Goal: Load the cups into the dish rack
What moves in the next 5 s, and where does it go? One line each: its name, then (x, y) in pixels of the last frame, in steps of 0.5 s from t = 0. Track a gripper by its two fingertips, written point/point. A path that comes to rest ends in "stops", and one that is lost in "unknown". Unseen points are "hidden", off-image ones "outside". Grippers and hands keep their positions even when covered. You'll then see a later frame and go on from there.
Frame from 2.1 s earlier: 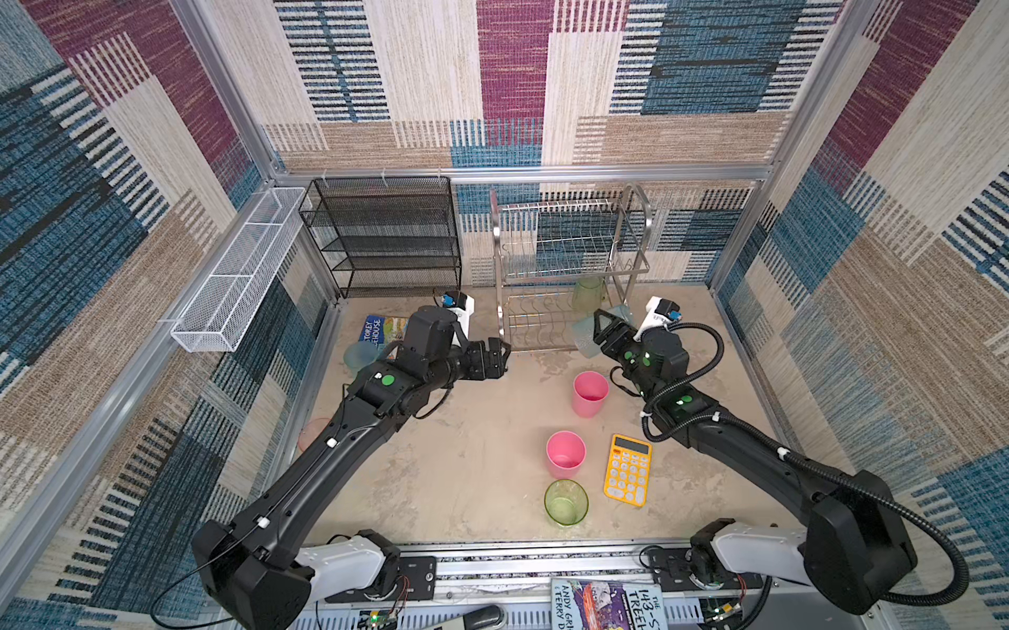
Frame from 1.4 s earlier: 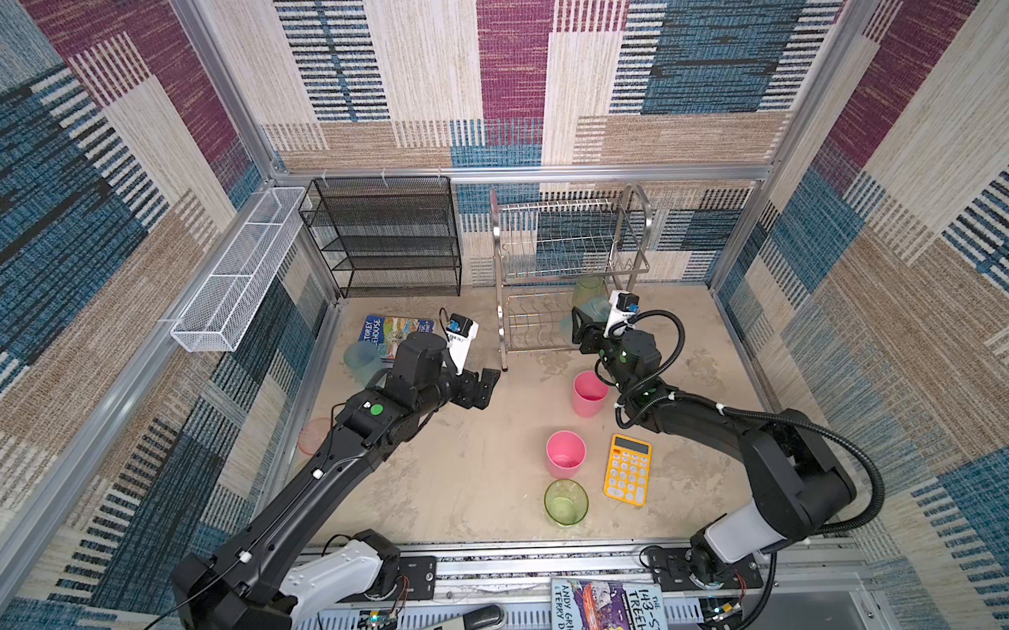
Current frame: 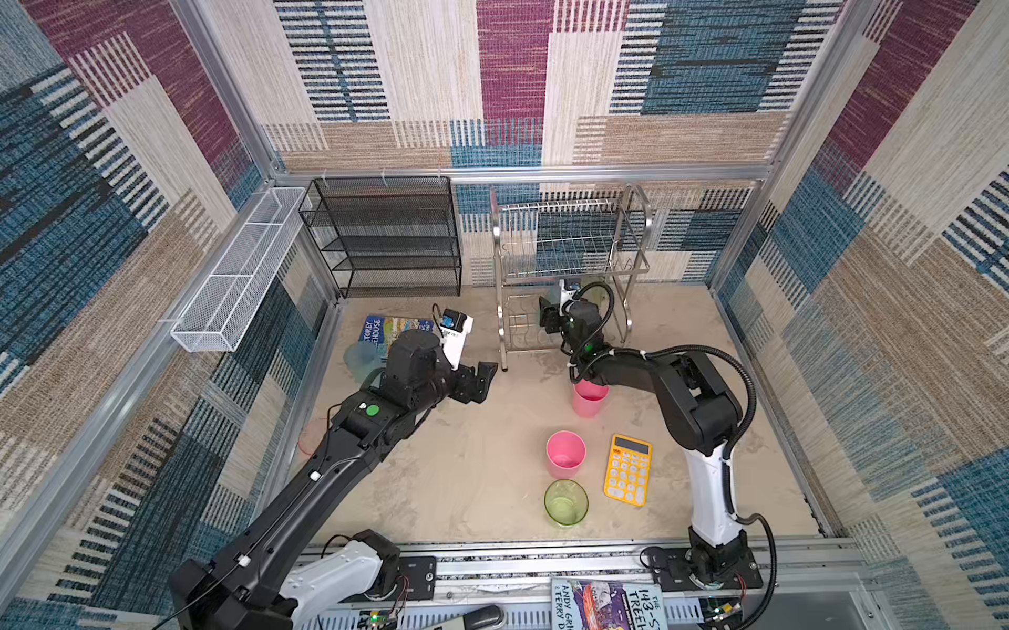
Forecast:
robot's right gripper: (542, 298)/(567, 295) (539, 293)/(564, 290) (535, 283)/(560, 280) (538, 275)/(562, 273) (548, 273)/(573, 275) (547, 273)/(575, 274) (547, 285)/(579, 285) (546, 294)/(579, 292) (543, 309)/(576, 305) (552, 316)/(584, 311) (611, 321)/(644, 328)

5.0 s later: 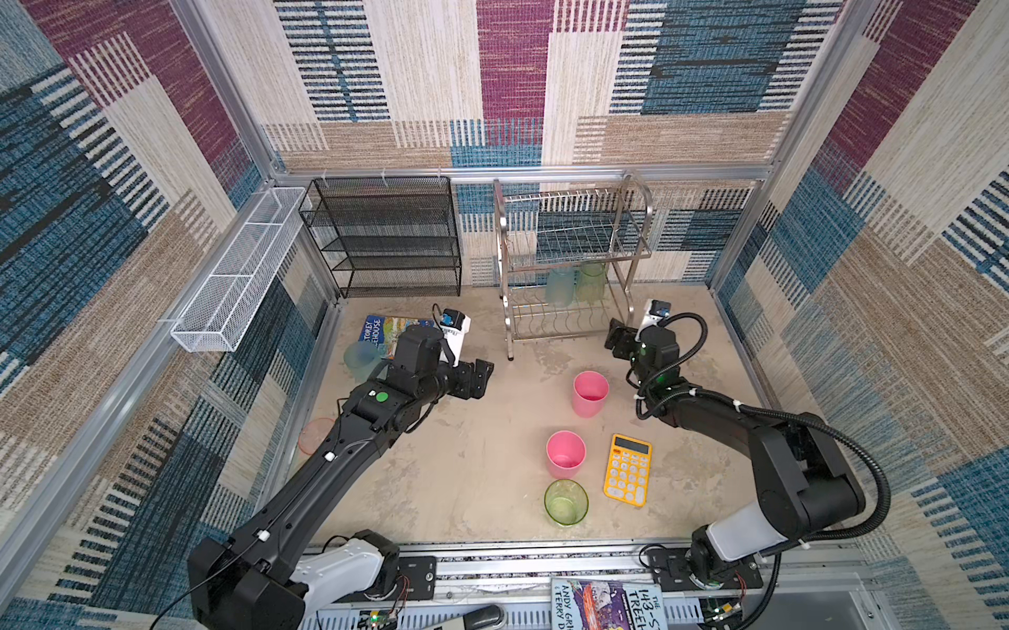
translucent green cup: (591, 282) (591, 282) (591, 282) (591, 282) (594, 287) (598, 295) stops
robot's left gripper: (458, 358)/(493, 367) (458, 359)/(493, 368) (458, 359)/(493, 368) (459, 360)/(493, 369) (459, 361)/(493, 369) (459, 360)/(493, 369) (459, 361)/(493, 369) (464, 366)/(497, 375) (502, 383)/(533, 390) (538, 392)/(569, 394) (551, 390)/(578, 390)
robot's right gripper: (611, 321)/(643, 328) (619, 317)/(648, 319) (618, 304)/(642, 304) (621, 309)/(630, 309) (626, 317)/(631, 317) (629, 330)/(634, 330) (624, 336)/(640, 338) (622, 356)/(643, 360) (625, 379)/(647, 385) (621, 391)/(642, 399) (619, 398)/(639, 405)

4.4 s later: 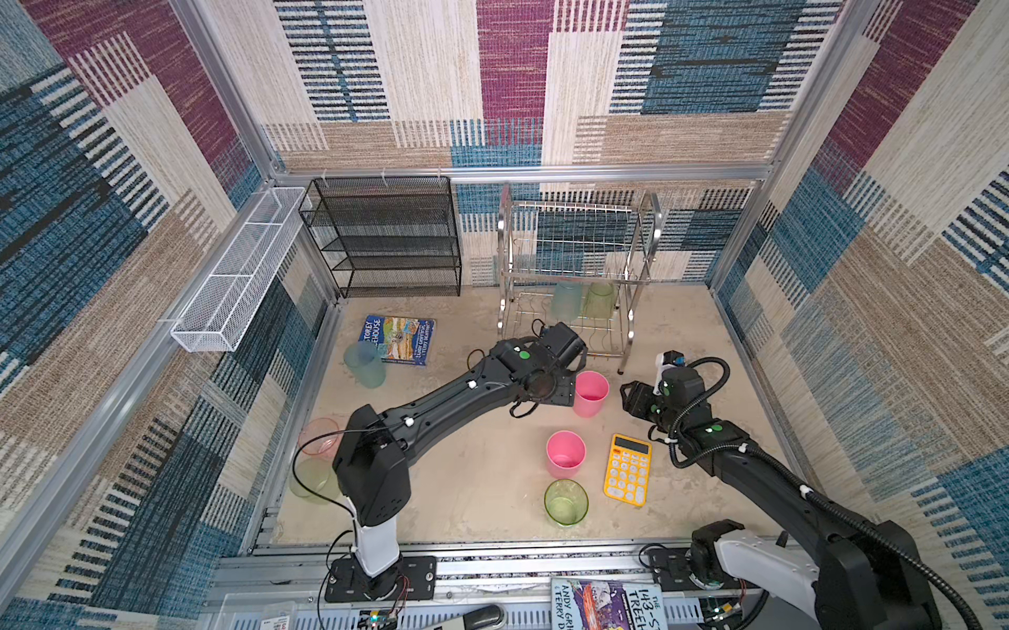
pink cup: (590, 394) (590, 394) (590, 394) (589, 393) (585, 391) (576, 385) (567, 378) (574, 370) (583, 354) (596, 350) (598, 343)
robot's left gripper: (536, 389)/(567, 392) (548, 392)/(576, 392) (562, 390)/(586, 390) (569, 392)/(580, 392) (571, 387)/(574, 387) (558, 381)/(560, 380) (544, 380)/(546, 379) (550, 371)/(552, 370) (560, 355)/(562, 355) (574, 348)/(575, 348) (568, 342)/(576, 342)
robot's right gripper: (622, 388)/(643, 395) (619, 398)/(639, 406) (618, 400)/(638, 407) (618, 399)/(638, 406) (618, 391)/(638, 398) (617, 386)/(637, 393) (599, 375)/(618, 387) (596, 349)/(606, 371) (602, 336)/(601, 365) (606, 327)/(598, 358) (607, 326)/(600, 348)

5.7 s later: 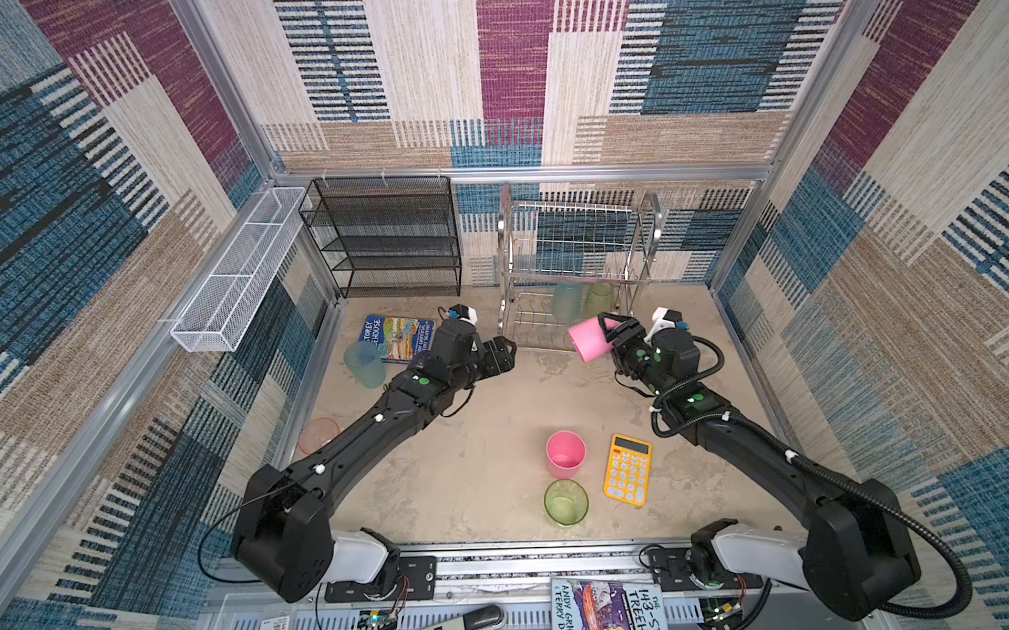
pink cup: (593, 337) (566, 331) (548, 323) (536, 314) (530, 305) (528, 299) (528, 296) stops
robot's left gripper: (486, 356)/(516, 346) (451, 349)/(492, 347) (426, 354)/(468, 356) (419, 350)/(460, 350) stops
robot's right gripper: (600, 316)/(607, 335) (560, 312)/(582, 319) (534, 313)/(559, 314) (520, 305)/(544, 303) (514, 301)/(539, 299) (515, 293)/(539, 292) (519, 284)/(543, 283) (518, 276)/(541, 275) (517, 279)/(546, 278) (516, 285)/(550, 284) (519, 298)/(555, 295)

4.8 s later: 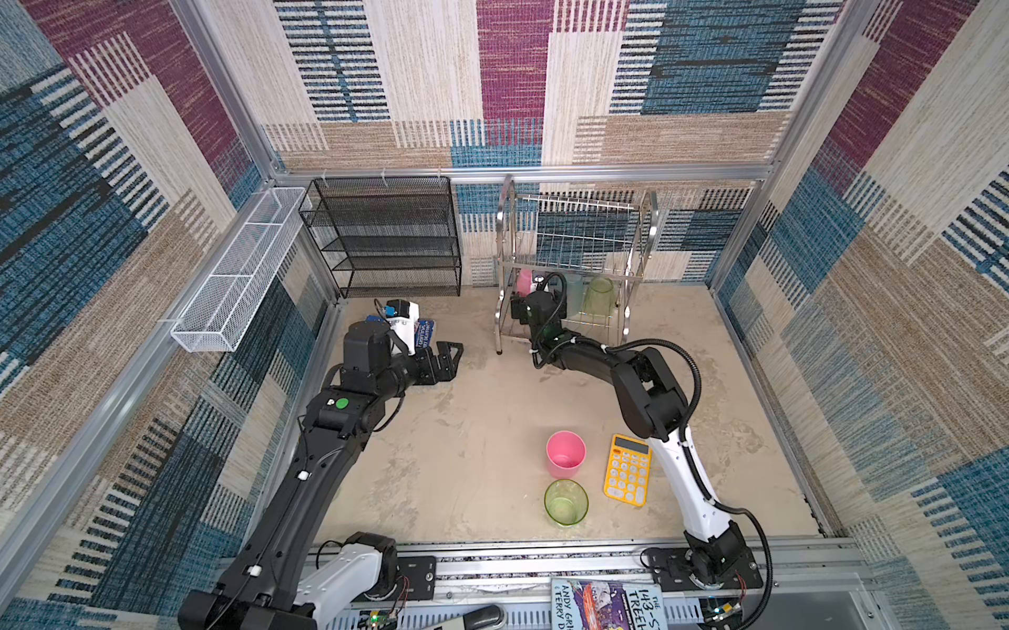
pink cup: (564, 454) (564, 454) (564, 454) (564, 454) (564, 454) (564, 454) (564, 454) (564, 453) (564, 452) (538, 417) (511, 381)
robot's left gripper: (424, 350)/(462, 347) (423, 350)/(461, 347) (423, 352)/(461, 348) (416, 362)/(453, 356) (459, 385)/(494, 386) (512, 426)/(542, 437) (536, 438)/(557, 451) (546, 442)/(554, 447) (551, 437)/(552, 438) (525, 407)/(527, 408) (493, 383)/(494, 383)
robot's right gripper: (519, 293)/(554, 291) (524, 308)/(560, 305) (533, 330)/(569, 322) (553, 353)/(590, 343) (575, 379)/(611, 379) (600, 383)/(632, 393) (603, 386)/(634, 397) (606, 390)/(637, 401) (610, 387)/(641, 398) (608, 383)/(639, 393) (594, 373)/(622, 385)

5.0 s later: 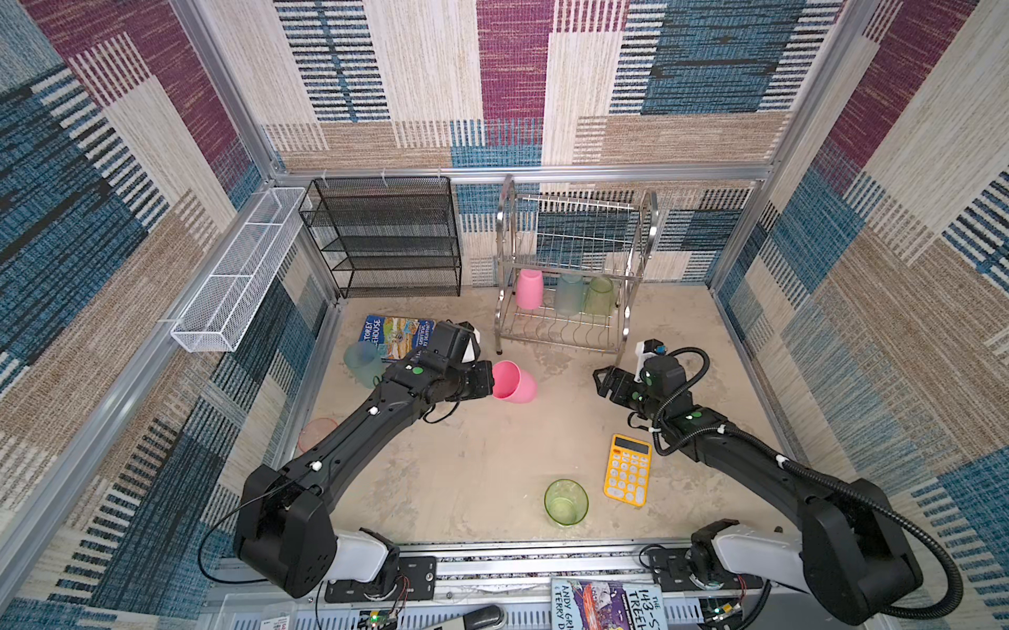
pink cup: (511, 381) (506, 350) (508, 356) (511, 350) (513, 344) (517, 341) (520, 339) (523, 336) (546, 331) (569, 326) (577, 321)
robot's left gripper: (493, 383)/(494, 383) (484, 350)/(485, 350) (486, 355)/(488, 355) (490, 348)/(491, 348) (490, 343)/(491, 343) (490, 344)/(491, 344) (490, 344)/(491, 344) (480, 342)/(496, 341) (466, 340)/(492, 336) (461, 340)/(487, 333) (457, 338)/(481, 330)
robot's right gripper: (594, 373)/(623, 385) (562, 363)/(584, 380) (560, 340)/(566, 370) (553, 331)/(550, 365) (536, 320)/(532, 355) (525, 318)/(521, 352) (522, 323)/(519, 351) (531, 318)/(529, 345) (559, 314)/(564, 339) (573, 310)/(596, 326) (571, 309)/(599, 318)

